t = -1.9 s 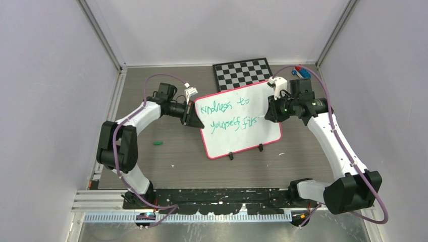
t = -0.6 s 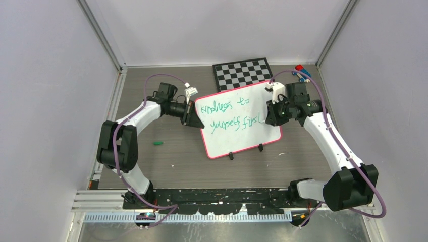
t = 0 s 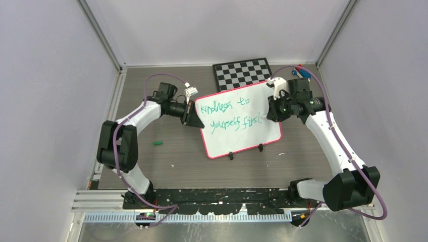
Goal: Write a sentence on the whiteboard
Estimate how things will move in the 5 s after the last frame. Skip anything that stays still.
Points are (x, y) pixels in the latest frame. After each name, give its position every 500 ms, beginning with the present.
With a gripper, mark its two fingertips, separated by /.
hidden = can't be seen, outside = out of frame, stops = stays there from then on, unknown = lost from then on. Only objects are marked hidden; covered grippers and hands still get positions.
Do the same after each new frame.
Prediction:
white marker pen: (272, 117) (268, 118) (269, 117) (271, 116) (274, 120) (274, 121) (273, 118) (272, 116) (266, 117) (263, 118) (263, 119)
robot's left gripper: (204, 126)/(204, 126) (204, 126)/(204, 126) (204, 126)/(204, 126) (204, 126)/(204, 126) (204, 126)/(204, 126) (204, 126)/(204, 126) (204, 126)/(204, 126) (201, 120)/(205, 122) (154, 106)/(163, 110) (150, 129)/(158, 137) (156, 137)/(158, 146)
robot's right gripper: (268, 117)/(270, 116) (265, 118)/(267, 117) (265, 117)/(267, 116) (269, 116)/(271, 115) (270, 119)/(272, 118) (271, 121)/(273, 120) (271, 122)/(273, 121) (269, 116)/(271, 115) (262, 115)/(264, 114) (260, 118)/(262, 117) (260, 119)/(262, 118)

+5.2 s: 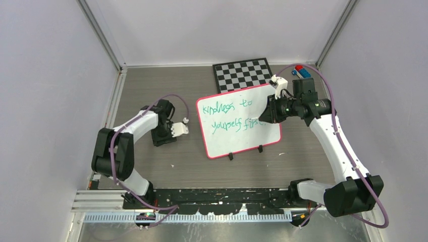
white marker pen: (263, 119) (263, 119) (263, 114) (262, 94) (237, 83) (210, 96) (197, 98) stops
green marker cap: hidden (157, 144) (158, 145) (160, 119) (175, 92) (176, 83) (177, 87) (181, 88) stops
robot's left gripper: (157, 138)/(158, 145) (160, 142)/(160, 146) (161, 143)/(161, 145) (163, 109)/(165, 111) (172, 85)/(173, 84) (172, 80)/(171, 78) (175, 85)/(174, 83) (178, 86)/(177, 84) stops
robot's right gripper: (260, 119)/(262, 118) (261, 119)/(263, 118) (261, 114)/(262, 113) (260, 93)/(262, 92) (233, 83)/(235, 81) (207, 97)/(209, 94) (199, 97)/(201, 95) (196, 100)/(198, 98) stops

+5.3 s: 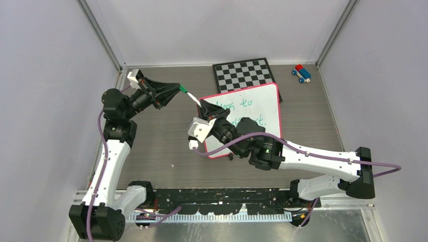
robot's left gripper: (180, 86)/(179, 84) (180, 86)/(179, 84) (181, 87)/(180, 84) (182, 88)/(181, 86) (183, 89)/(182, 87) (183, 89)/(182, 87) (183, 89)/(182, 87) (185, 90)/(184, 88) (188, 93)/(187, 91) (191, 91)/(190, 90) (191, 89)/(190, 87)

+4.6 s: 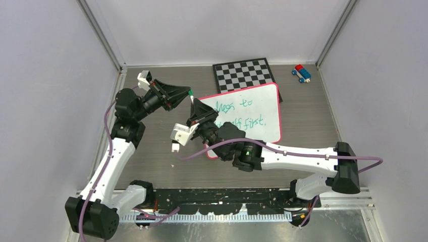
white marker pen: (193, 102) (193, 102) (218, 91) (244, 71) (231, 93) (220, 115) (220, 121) (222, 122) (216, 108) (189, 90) (165, 111)
green marker cap: (191, 93) (191, 91) (213, 82) (234, 68) (220, 95) (210, 119) (210, 125) (212, 128) (207, 118) (181, 102) (158, 119)
robot's left gripper: (191, 91)/(191, 89) (190, 89)/(189, 87) (185, 92)/(182, 77) (176, 85)/(181, 75) (187, 94)/(193, 96) (199, 111)/(204, 127) (206, 124)/(209, 134) (212, 133)/(213, 134) (215, 139)/(215, 140) (183, 104)/(183, 105) (154, 135)/(156, 136)
robot's right gripper: (193, 100)/(194, 98) (194, 98)/(195, 96) (219, 87)/(221, 85) (243, 68)/(246, 67) (229, 94)/(230, 95) (222, 114)/(223, 114) (220, 121)/(221, 121) (220, 123)/(220, 123) (220, 128)/(221, 127) (248, 88)/(256, 86) (279, 105)/(289, 108)

